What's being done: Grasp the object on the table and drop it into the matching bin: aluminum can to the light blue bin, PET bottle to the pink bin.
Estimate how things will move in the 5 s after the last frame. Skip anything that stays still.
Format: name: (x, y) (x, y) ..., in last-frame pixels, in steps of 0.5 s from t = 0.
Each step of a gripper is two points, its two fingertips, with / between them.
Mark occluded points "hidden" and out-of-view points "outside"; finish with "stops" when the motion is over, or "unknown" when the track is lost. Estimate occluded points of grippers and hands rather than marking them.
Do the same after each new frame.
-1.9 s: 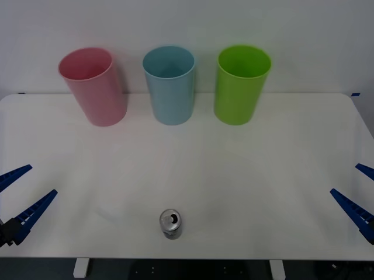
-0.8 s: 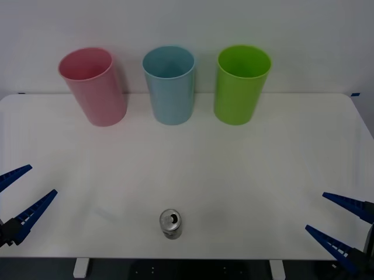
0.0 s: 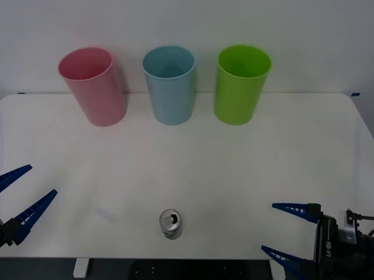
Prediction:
aluminum soda can: (171, 224) (171, 224) (171, 224) (171, 224) (171, 224) (171, 224) (171, 224) (170, 224) (168, 222) (185, 216) (203, 196)
robot's right gripper: (265, 246)/(275, 207) (236, 247)/(244, 207) (209, 250)/(219, 208) (189, 249)/(201, 209) (169, 251)/(184, 211) (157, 245)/(173, 207) (151, 242)/(168, 205) (156, 231)/(163, 215) (160, 223)/(161, 220) (172, 216)/(174, 213) (191, 194)/(193, 192)

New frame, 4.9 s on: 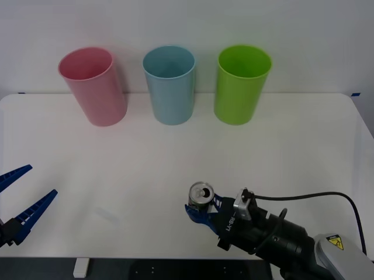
aluminum soda can: (200, 201) (220, 166) (219, 125) (205, 91) (182, 64) (165, 43) (164, 32) (166, 28) hidden hidden hidden
robot's right gripper: (188, 199)/(190, 196) (206, 162)/(208, 160) (208, 120)/(210, 117) (195, 85)/(197, 83) (169, 62)/(172, 60) (153, 39)/(156, 37) (155, 27)/(158, 26) (158, 25)/(161, 24) (143, 29)/(173, 21) (139, 34)/(172, 23) (153, 47)/(185, 32)

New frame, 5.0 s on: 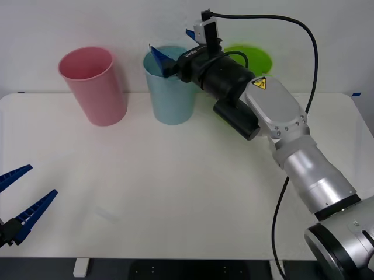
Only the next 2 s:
robot's right gripper: (153, 47)/(185, 32) (183, 74)/(212, 54) (217, 109)/(243, 85) (252, 148)/(271, 119) (283, 182)/(298, 147)

